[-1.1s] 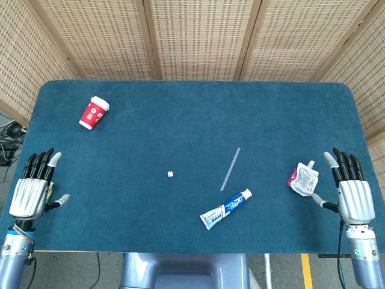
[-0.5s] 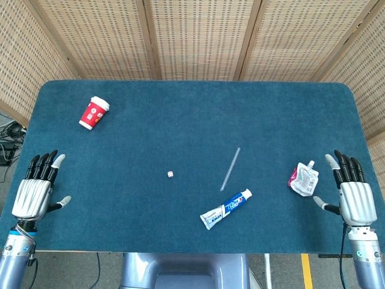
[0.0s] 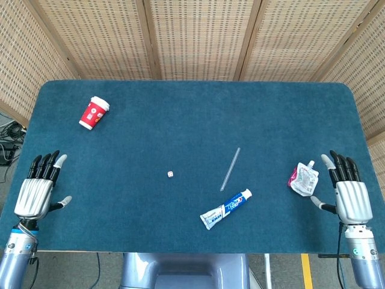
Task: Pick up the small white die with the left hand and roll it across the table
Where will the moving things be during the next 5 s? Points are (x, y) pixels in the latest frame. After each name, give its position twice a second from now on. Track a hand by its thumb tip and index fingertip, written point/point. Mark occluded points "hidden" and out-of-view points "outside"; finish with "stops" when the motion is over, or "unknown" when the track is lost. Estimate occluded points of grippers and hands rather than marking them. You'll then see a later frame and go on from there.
small white die: (170, 174) (170, 174) (170, 174) (170, 174) (170, 174) (170, 174) (170, 174) hidden hidden hidden (170, 155)
left robot hand: (71, 197)/(66, 155) (81, 186)/(84, 151) (119, 169)/(135, 150) (148, 172)/(165, 158) (161, 172)/(176, 163) (169, 174)/(182, 165) (171, 174)/(183, 167) (171, 175)/(181, 168) (170, 173)/(178, 168) (168, 163)/(176, 157) (166, 157)/(178, 148)
right robot hand: (312, 197)/(322, 155) (313, 196)/(326, 154) (318, 194)/(333, 152) (327, 190)/(346, 149) (329, 188)/(350, 148) (331, 188)/(353, 147) stops

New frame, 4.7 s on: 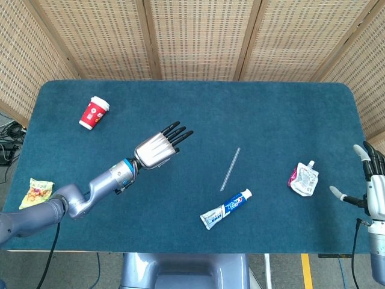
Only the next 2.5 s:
small white die: hidden (170, 155) (248, 160) (267, 161) (271, 161) (271, 161)
clear plastic straw: (230, 169) (230, 169) (242, 175) (248, 181) stops
left robot hand: (168, 159)/(177, 152) (164, 155)/(178, 145) (163, 157)/(186, 138) (156, 157)/(179, 136) (134, 160)/(152, 126) (92, 182)/(95, 142)
right robot hand: (330, 187)/(354, 146) (331, 187)/(355, 146) (330, 187)/(354, 146) (329, 188)/(353, 146) (330, 189)/(353, 147) (327, 191)/(346, 148)

